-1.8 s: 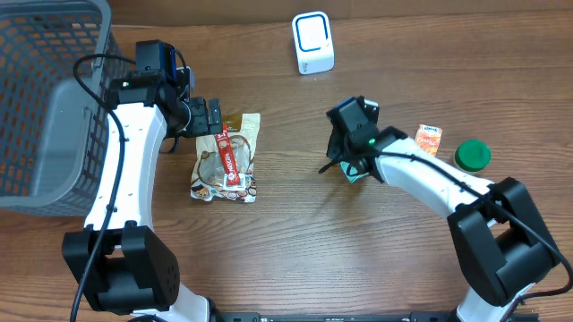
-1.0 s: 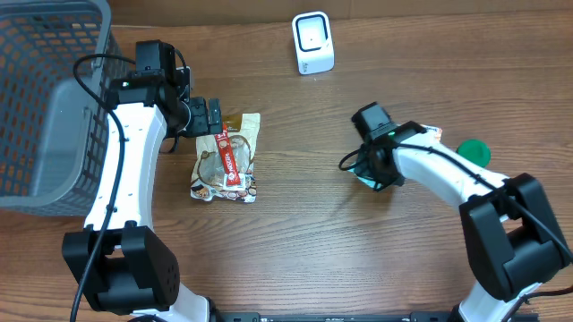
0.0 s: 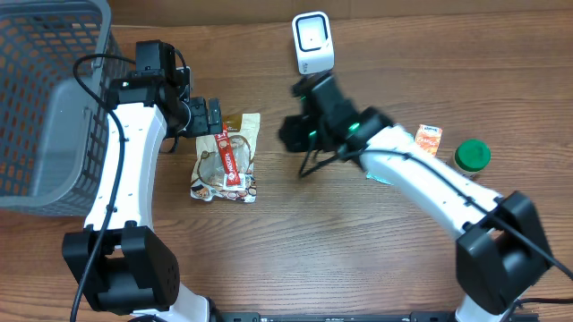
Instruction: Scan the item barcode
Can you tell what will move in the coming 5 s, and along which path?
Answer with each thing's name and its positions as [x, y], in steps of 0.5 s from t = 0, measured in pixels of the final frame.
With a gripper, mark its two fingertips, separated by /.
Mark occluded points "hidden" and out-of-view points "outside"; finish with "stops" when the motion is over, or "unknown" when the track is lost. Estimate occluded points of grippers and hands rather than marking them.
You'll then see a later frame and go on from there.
red stick sachet: [227, 157] [227, 157] [227, 157] [227, 157] [251, 152] [276, 148] [286, 164] [286, 165] hidden hidden hidden
robot's right gripper: [280, 135]/[294, 133] [238, 171]/[253, 166] [226, 162]/[241, 156] [225, 175]/[238, 168] [234, 175]/[235, 175] [285, 163]/[285, 163] [295, 174]/[300, 171] [295, 172]/[302, 169] [286, 185]/[296, 180] [286, 178]/[297, 172] [290, 176]/[300, 170]

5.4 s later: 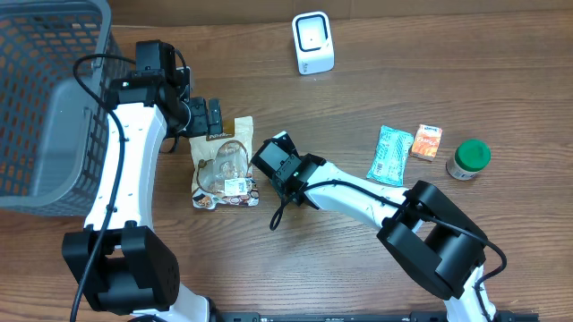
red stick sachet: hidden hidden hidden hidden [281, 157] [285, 142] [287, 141] [284, 142] [290, 122] [288, 122] [283, 130]
robot's left gripper: [176, 132]/[219, 124] [176, 132]/[219, 124] [176, 132]/[219, 124] [176, 132]/[219, 124] [176, 132]/[219, 124] [176, 132]/[219, 124] [176, 131]/[219, 124] [222, 115]/[256, 107] [259, 113]/[281, 105] [293, 110]/[302, 110] [293, 114]/[293, 114]
robot's right gripper: [291, 177]/[300, 172] [292, 178]/[302, 173] [296, 175]/[308, 168] [297, 185]/[308, 178] [302, 182]/[303, 182] [300, 153]/[300, 153] [304, 171]/[304, 171] [301, 166]/[301, 166] [301, 145]/[301, 145] [297, 146]/[297, 147] [293, 146]/[298, 145]

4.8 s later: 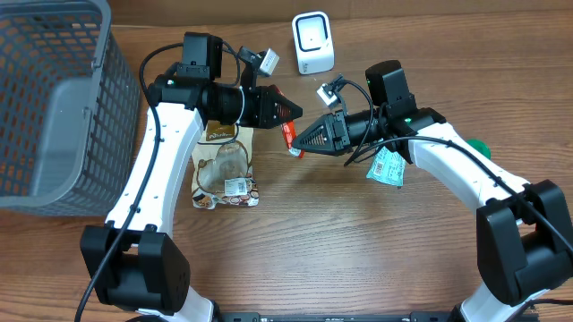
red stick sachet: [286, 122] [278, 142] [276, 148] [276, 151] [278, 150] [280, 148] [282, 148] [287, 141] stops
robot's left gripper: [298, 112]/[298, 112] [287, 128]/[287, 128] [282, 135]/[282, 135] [283, 138]/[283, 138] [278, 141]/[289, 134] [252, 122]/[285, 105] [269, 117]/[284, 109] [279, 120]/[291, 110] [280, 106]/[285, 100] [282, 104]/[282, 104] [282, 98]/[282, 98]
robot's right gripper: [294, 145]/[298, 147] [294, 158]/[300, 151] [276, 172]/[280, 162] [275, 172]/[278, 163] [277, 168]/[278, 168] [282, 172]/[282, 172] [284, 171]/[284, 171] [285, 162]/[285, 162] [290, 161]/[290, 161] stops

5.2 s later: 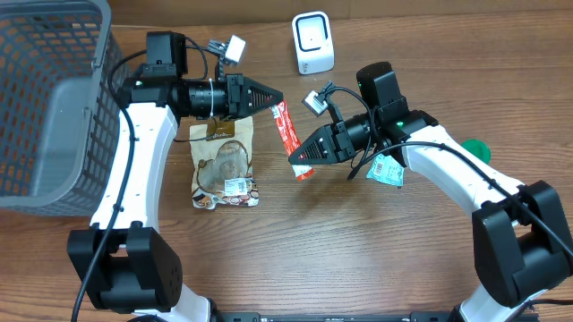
red stick sachet: [289, 137] [288, 135] [292, 144] [295, 148] [297, 70] [300, 11] [304, 26] [311, 30] [320, 36] [327, 42] [319, 38]
robot's left gripper: [279, 96]/[279, 96] [238, 87]/[253, 80] [175, 107]/[213, 95] [164, 109]/[204, 97] stops
robot's right gripper: [291, 162]/[291, 162] [290, 161]/[290, 161] [294, 170]/[294, 170] [298, 173]/[298, 173] [320, 91]/[320, 91] [331, 39]/[331, 39] [337, 45]/[337, 45] [344, 41]/[344, 41] [347, 39]/[347, 38] [352, 50]/[352, 50] [343, 52]/[344, 52]

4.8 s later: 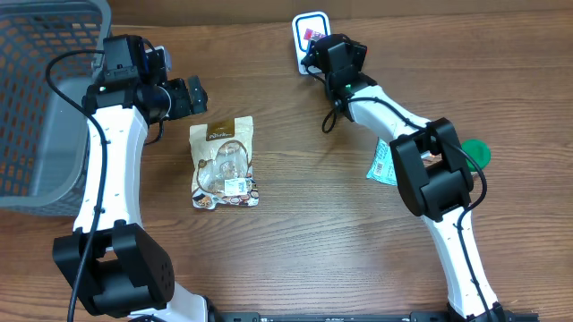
red stick sachet: [329, 41] [305, 33] hidden [415, 157] [415, 160] stops
beige and brown snack pouch: [224, 163] [224, 163] [224, 163] [224, 163] [224, 163] [224, 163] [224, 163] [226, 164] [233, 171] [255, 179] [285, 186]
robot's right gripper: [354, 48]/[354, 48] [343, 48]/[343, 47] [415, 128]/[415, 128] [416, 157]/[417, 157] [404, 161]/[427, 159] [321, 146]/[343, 146] [215, 181]/[241, 169] [254, 195]/[279, 180] [283, 174]/[310, 163] [246, 165]/[270, 154] [302, 190]/[329, 182]

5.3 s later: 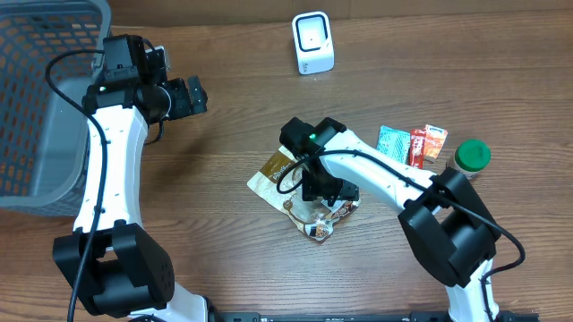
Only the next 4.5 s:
beige and brown snack pouch: [304, 191] [301, 189] [299, 188] [290, 185] [282, 182] [282, 182] [283, 187] [283, 191] [277, 187] [268, 156]
robot's right gripper: [319, 198]/[348, 197] [358, 169]/[363, 170] [349, 194]/[354, 195] [295, 230]/[305, 231] [266, 207]/[288, 204] [274, 159]/[306, 135] [285, 182]/[312, 159] [292, 182]/[313, 169] [299, 186]/[306, 182] [295, 138]/[301, 133]

